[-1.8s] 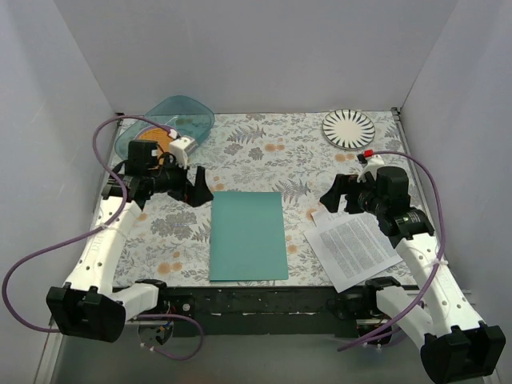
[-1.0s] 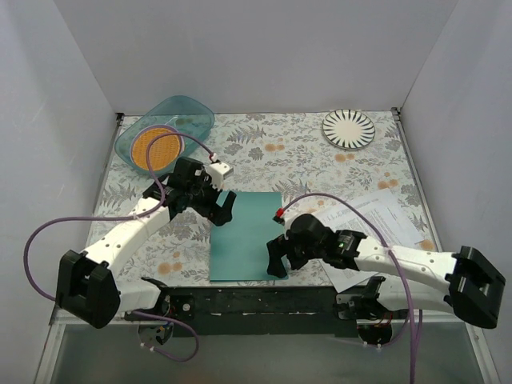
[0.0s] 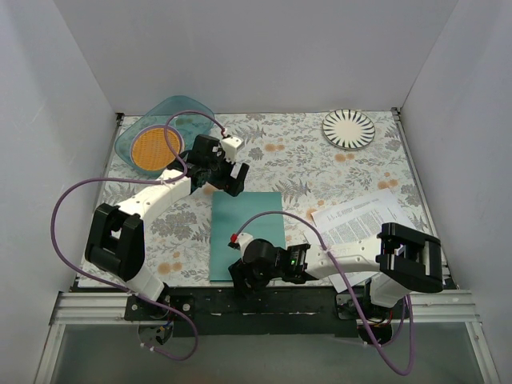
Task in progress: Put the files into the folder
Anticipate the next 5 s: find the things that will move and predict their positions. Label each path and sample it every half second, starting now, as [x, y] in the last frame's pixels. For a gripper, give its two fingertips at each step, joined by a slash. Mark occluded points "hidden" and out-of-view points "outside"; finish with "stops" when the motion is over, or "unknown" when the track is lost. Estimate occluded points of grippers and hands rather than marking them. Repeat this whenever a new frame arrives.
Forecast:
teal folder: [248, 236] [246, 228] [244, 220] [244, 216] [244, 216] [245, 217] [247, 221] stops
robot's left gripper: [221, 175]/[243, 188] [213, 173]/[237, 183] [206, 180]/[230, 190] [194, 173]/[219, 178] [200, 184]/[223, 188] [200, 186]/[222, 190] [199, 197]/[221, 201] [198, 200]/[220, 205] stops
robot's right gripper: [234, 295]/[246, 283] [242, 283]/[257, 275] [265, 252]/[281, 250] [274, 238]/[291, 239] [258, 251]/[273, 251] [250, 259]/[264, 261] [259, 253]/[271, 258] [264, 245]/[275, 250] [268, 255]/[281, 260] [263, 253]/[274, 259] [267, 239]/[276, 246]

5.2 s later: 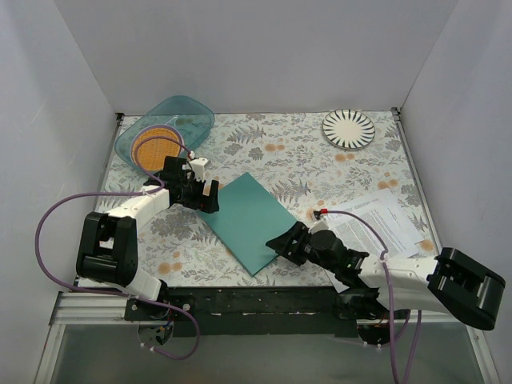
teal folder: [250, 223] [250, 223] [250, 223] [247, 219] [239, 213] [232, 202] [233, 205] [236, 206] [238, 206] [241, 208] [237, 217]
robot's left gripper: [197, 202]/[219, 208] [197, 202]/[219, 208] [198, 203]/[219, 209] [199, 206]/[219, 212] [205, 208]/[224, 216] [189, 118]/[217, 126] [183, 169]/[211, 173] [184, 166]/[212, 166] [181, 180]/[210, 179] [193, 193]/[198, 193] [203, 193]/[205, 193]
robot's right gripper: [267, 242]/[276, 249] [266, 256]/[277, 262] [263, 252]/[272, 259] [265, 245]/[270, 249] [261, 240]/[261, 240] [244, 225]/[244, 225] [244, 236]/[244, 236] [239, 242]/[239, 242] [236, 242]/[236, 242] [232, 243]/[232, 243] [229, 251]/[247, 239]

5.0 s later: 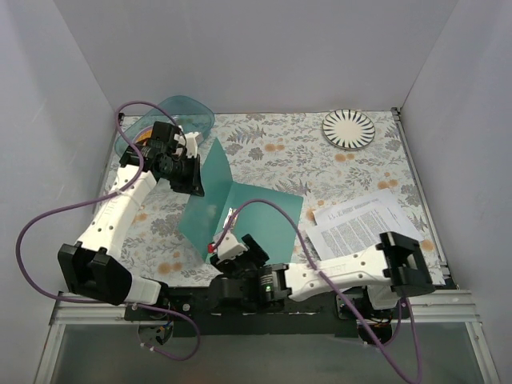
teal folder: [237, 218] [230, 223] [225, 227] [230, 234] [231, 234] [235, 235] stops
robot's left gripper: [202, 194]/[204, 194] [177, 203]/[194, 205] [157, 214]/[186, 222] [158, 229]/[184, 241] [153, 187]/[183, 199] [181, 192]/[206, 206] [238, 192]/[258, 208] [272, 217]/[289, 235] [292, 224]/[308, 239] [303, 223]/[318, 238] [302, 220]/[318, 236]
robot's right gripper: [231, 250]/[250, 238] [277, 234]/[299, 229] [262, 243]/[281, 237] [268, 243]/[287, 239] [268, 241]/[287, 237] [270, 236]/[290, 232] [290, 225]/[313, 227] [334, 250]/[353, 260] [338, 252]/[357, 262] [335, 256]/[352, 265] [324, 251]/[339, 257]

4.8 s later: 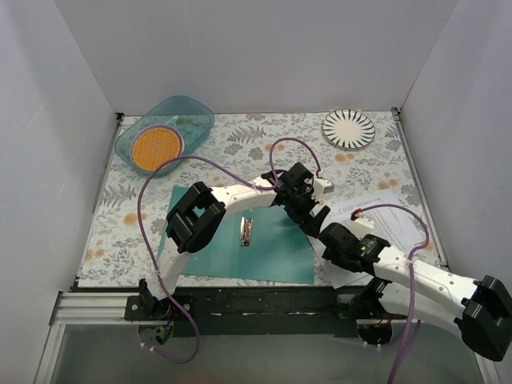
printed paper sheet: [358, 240] [354, 233] [353, 232] [353, 232] [353, 232] [353, 232] [352, 232] [352, 232] [341, 206] [294, 154] [266, 158]
robot's left gripper: [302, 221]/[318, 237] [303, 219]/[319, 234] [305, 217]/[315, 224] [308, 220]/[318, 226] [309, 220]/[318, 224] [311, 217]/[319, 218] [310, 224]/[316, 225] [314, 219]/[315, 220] [318, 197]/[319, 197] [272, 153]/[273, 154] [260, 156]/[261, 157]
robot's right gripper: [328, 254]/[343, 261] [318, 246]/[332, 252] [319, 247]/[331, 252] [319, 247]/[332, 252] [319, 247]/[332, 252] [319, 247]/[332, 252] [320, 247]/[332, 252] [318, 247]/[336, 254] [315, 215]/[334, 218] [293, 212]/[310, 211] [288, 192]/[290, 199]

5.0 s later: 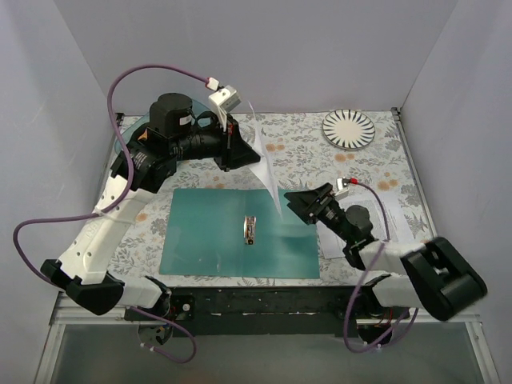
printed paper sheet: [264, 159] [262, 160] [262, 161] [261, 162] [257, 168] [251, 166] [253, 181] [254, 197] [251, 206] stops
robot's left gripper: [260, 156]/[261, 156] [258, 155]/[259, 156] [256, 157]/[257, 158] [253, 161]/[254, 162] [243, 176]/[244, 177] [230, 170]/[248, 184] [187, 165]/[218, 179] [174, 189]/[195, 194] [180, 208]/[182, 209] [169, 216]/[170, 217] [170, 220]/[171, 221]
robot's right gripper: [286, 193]/[288, 202] [278, 179]/[276, 195] [263, 155]/[258, 173] [267, 153]/[261, 170] [268, 158]/[267, 162] [269, 163]/[269, 163] [270, 164]/[270, 164] [271, 181]/[271, 181] [261, 193]/[261, 193] [265, 194]/[265, 194] [263, 190]/[263, 190]

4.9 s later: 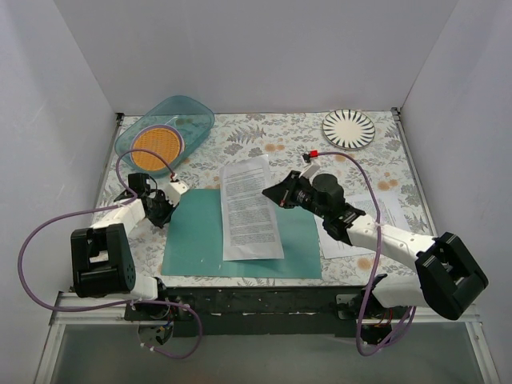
teal folder: [242, 234] [246, 234] [248, 234] [250, 234] stops
printed paper sheet: [250, 209] [247, 212] [241, 218] [235, 218] [232, 219] [229, 227] [229, 231] [230, 232] [233, 234] [234, 234] [230, 229]
robot's left gripper: [170, 220]/[170, 221] [172, 226]/[173, 227] [173, 231]/[174, 232] [175, 239]/[176, 239] [175, 241]/[176, 242] [177, 241]/[178, 242] [178, 222]/[179, 223] [183, 219]/[184, 220] [181, 223]/[182, 223] stops
robot's right gripper: [263, 190]/[263, 190] [261, 193]/[261, 193] [255, 197]/[255, 197] [246, 200]/[246, 200] [245, 199]/[245, 199] [239, 208]/[239, 208] [246, 222]/[250, 223] [253, 230]/[253, 230] [252, 237]/[252, 237] [259, 241]/[261, 241] [252, 234]/[252, 234]

